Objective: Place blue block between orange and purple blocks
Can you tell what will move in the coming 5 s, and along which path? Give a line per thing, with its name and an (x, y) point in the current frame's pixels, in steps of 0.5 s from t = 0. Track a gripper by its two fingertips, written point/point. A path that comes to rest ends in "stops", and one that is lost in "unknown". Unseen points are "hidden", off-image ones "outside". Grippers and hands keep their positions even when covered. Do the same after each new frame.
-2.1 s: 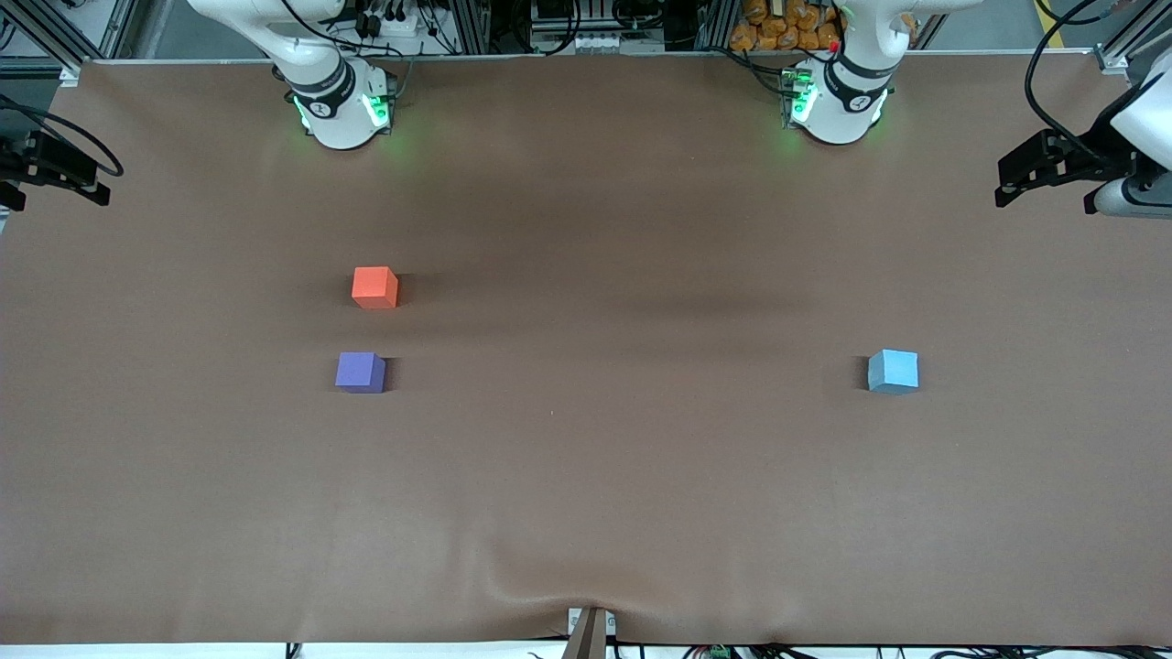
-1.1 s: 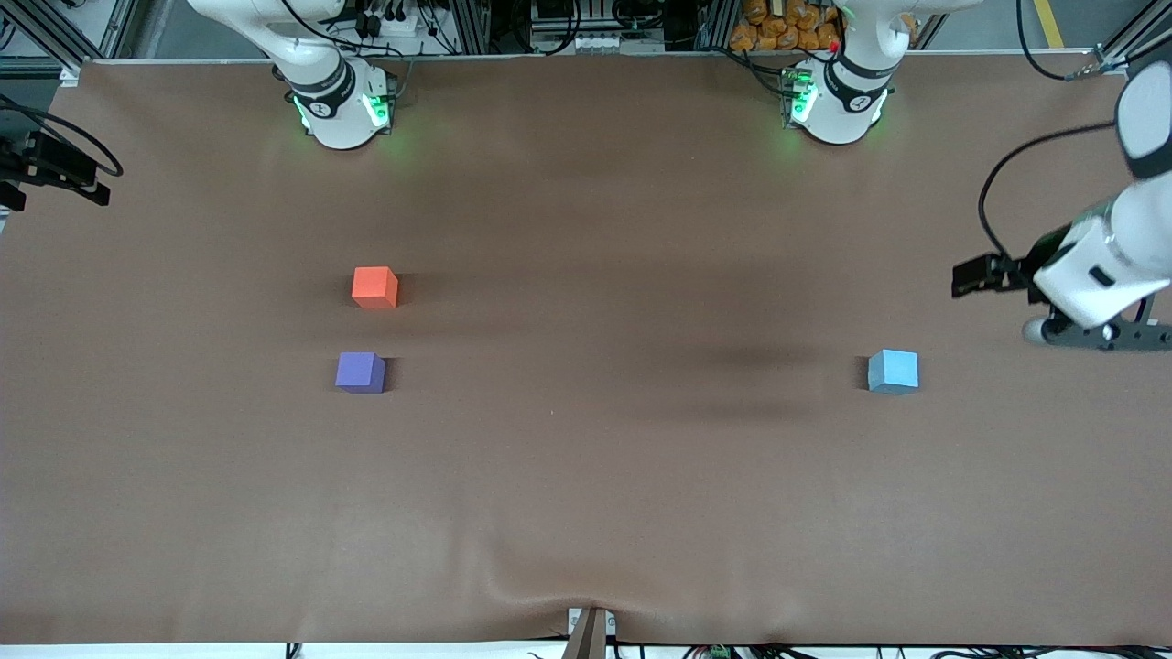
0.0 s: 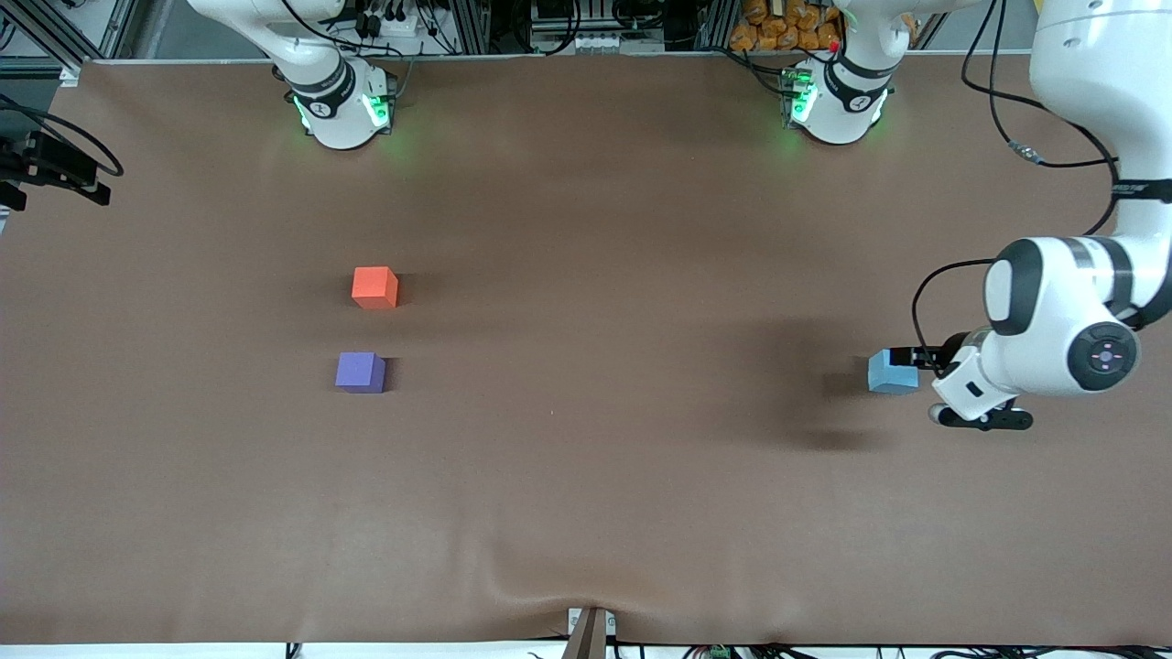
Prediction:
light blue block: (894, 372) (894, 372) (894, 372) (896, 381) (897, 386) hidden hidden (572, 312) stops
robot's left gripper: (896, 359)/(950, 361) (878, 365)/(928, 365) (873, 369)/(922, 369) (874, 376)/(904, 377) (850, 376)/(882, 380) (720, 326)/(752, 329) (594, 290)/(623, 290) (559, 299)/(587, 298) (570, 312)/(622, 307) (707, 336)/(769, 323) (885, 330)/(954, 323)
robot's right gripper: (27, 203)/(106, 198) (28, 203)/(106, 198) (28, 203)/(106, 198) (29, 203)/(108, 198) (29, 203)/(108, 198) (33, 203)/(111, 197) (34, 202)/(111, 197) (34, 202)/(111, 196) (42, 208)/(118, 201) (127, 241)/(195, 229) (280, 286)/(337, 263)

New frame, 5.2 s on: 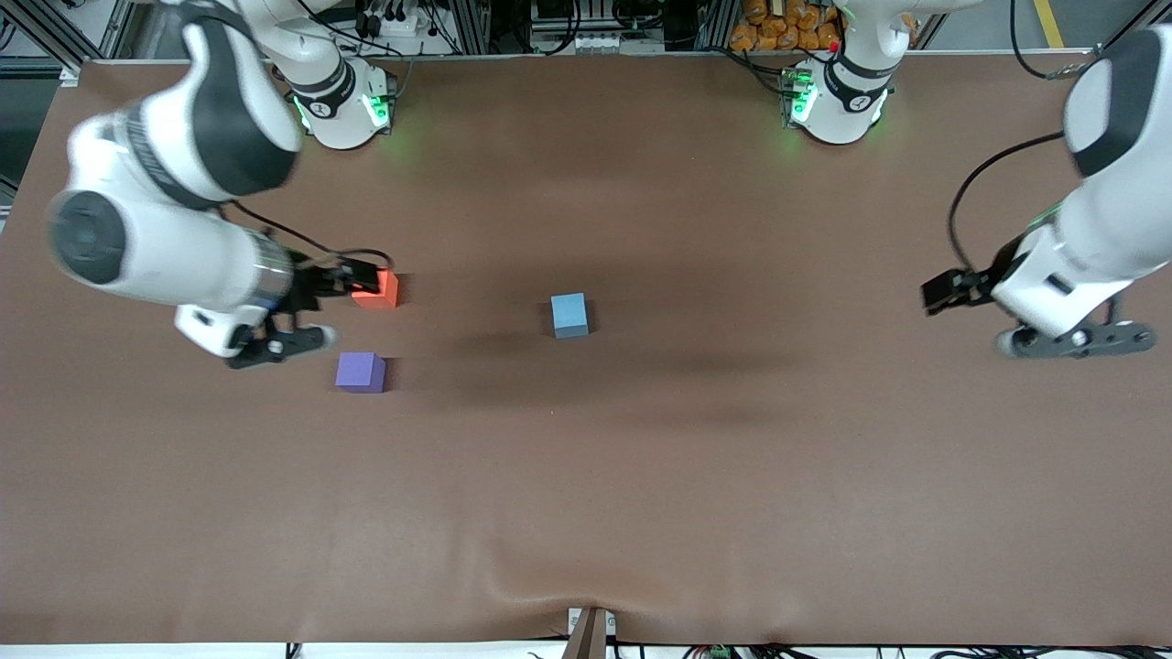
light blue block: (569, 315) (569, 315) (569, 315) (556, 317) (527, 320) (494, 324) (388, 318) (363, 320) stops
robot's left gripper: (929, 310)/(1001, 307) (982, 245)/(1062, 247) (976, 230)/(1055, 232) stops
robot's right gripper: (318, 302)/(375, 286) (451, 314)/(506, 310) (532, 319)/(582, 318) (544, 325)/(592, 322) (564, 319)/(593, 316) (476, 322)/(508, 319) (358, 321)/(389, 317) (343, 325)/(373, 323) (346, 327)/(374, 325) stops

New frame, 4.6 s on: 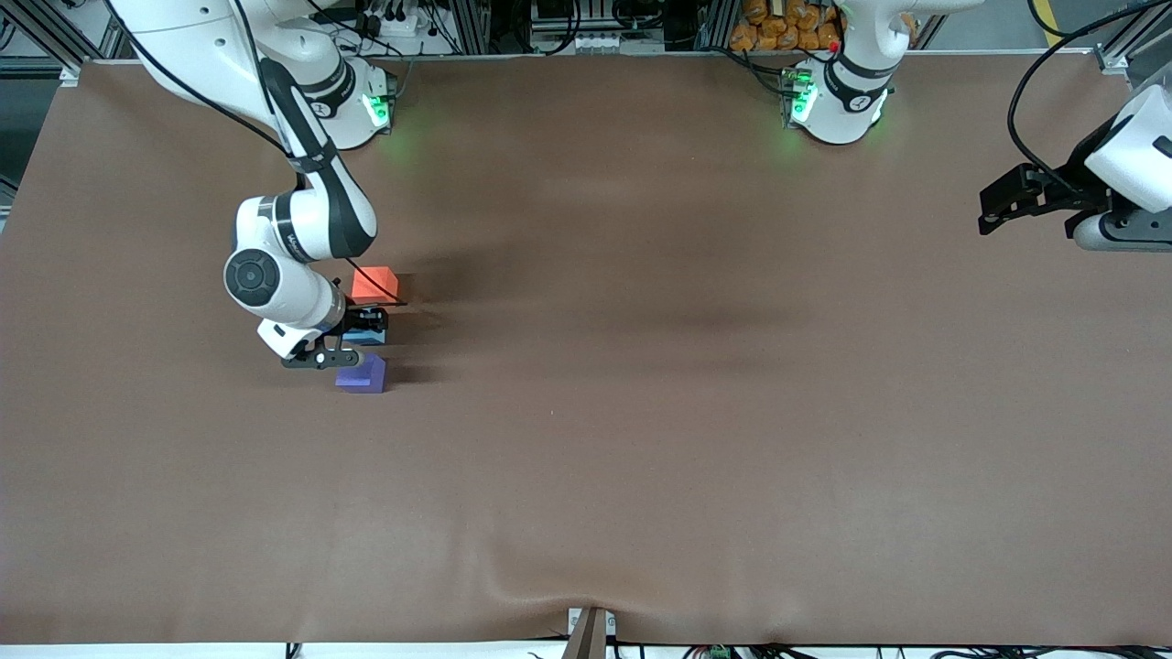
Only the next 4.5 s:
robot's right gripper: (349, 329)/(377, 328) (353, 332)/(380, 331) (353, 333)/(381, 332) (333, 325)/(382, 323) (253, 334)/(313, 331) (156, 307)/(223, 306) (85, 234)/(165, 232) (79, 222)/(156, 220) (87, 219)/(167, 217) (55, 220)/(136, 221)

